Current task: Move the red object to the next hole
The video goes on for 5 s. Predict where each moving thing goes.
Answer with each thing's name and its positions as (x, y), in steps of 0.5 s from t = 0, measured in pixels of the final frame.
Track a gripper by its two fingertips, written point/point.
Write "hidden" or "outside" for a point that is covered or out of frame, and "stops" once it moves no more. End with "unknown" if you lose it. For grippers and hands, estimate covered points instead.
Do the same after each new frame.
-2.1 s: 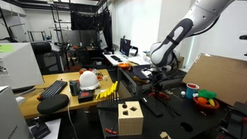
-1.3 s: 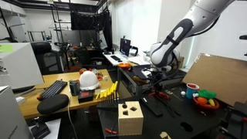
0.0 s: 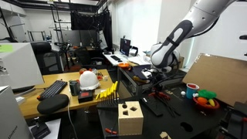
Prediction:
gripper: (157, 94)/(157, 94) (157, 94)/(157, 94) (157, 94)/(157, 94) (157, 94)/(156, 93) (157, 94)/(156, 93) (157, 94)/(156, 93) (157, 94)/(157, 94) (155, 94)/(155, 94) (154, 94)/(153, 93) (157, 96)/(151, 92) (158, 96)/(149, 90)

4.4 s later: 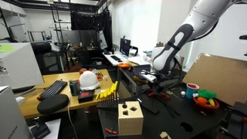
gripper: (156, 96)/(151, 92) (158, 96)/(149, 90) (158, 95)/(150, 90) (160, 93)/(153, 87) (158, 90)/(152, 84) (162, 89)/(155, 85) (160, 90)/(156, 86) (154, 90)/(155, 85) (154, 87)/(160, 84) (152, 89)/(159, 86) (150, 87)/(156, 84)

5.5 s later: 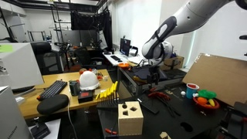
gripper: (151, 88)/(156, 85) (151, 89)/(156, 85) (151, 89)/(156, 85) (149, 87)/(154, 84) (149, 87)/(154, 84) (150, 86)/(156, 83) (150, 85)/(157, 82) (150, 85)/(158, 82) (147, 85)/(154, 82) (146, 86)/(153, 83) (148, 87)/(155, 84)

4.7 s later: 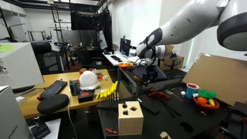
gripper: (147, 86)/(154, 83) (149, 89)/(156, 85) (152, 88)/(159, 84) (149, 86)/(156, 82) (150, 87)/(157, 84) (150, 88)/(157, 84) (150, 88)/(157, 85) (150, 89)/(157, 86) stops

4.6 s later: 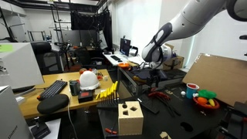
gripper: (150, 90)/(157, 87) (150, 90)/(157, 87) (150, 89)/(156, 86) (150, 89)/(154, 87) (151, 88)/(156, 85) (151, 88)/(157, 84) (151, 88)/(154, 86) (154, 88)/(154, 88) stops

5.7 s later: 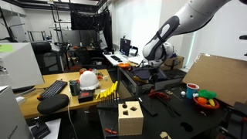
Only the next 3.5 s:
gripper: (153, 88)/(153, 88) (153, 88)/(153, 88) (153, 88)/(153, 88) (152, 88)/(153, 88) (153, 86)/(158, 85) (159, 76)/(165, 72) (164, 69)/(167, 65) (165, 67)/(168, 64)

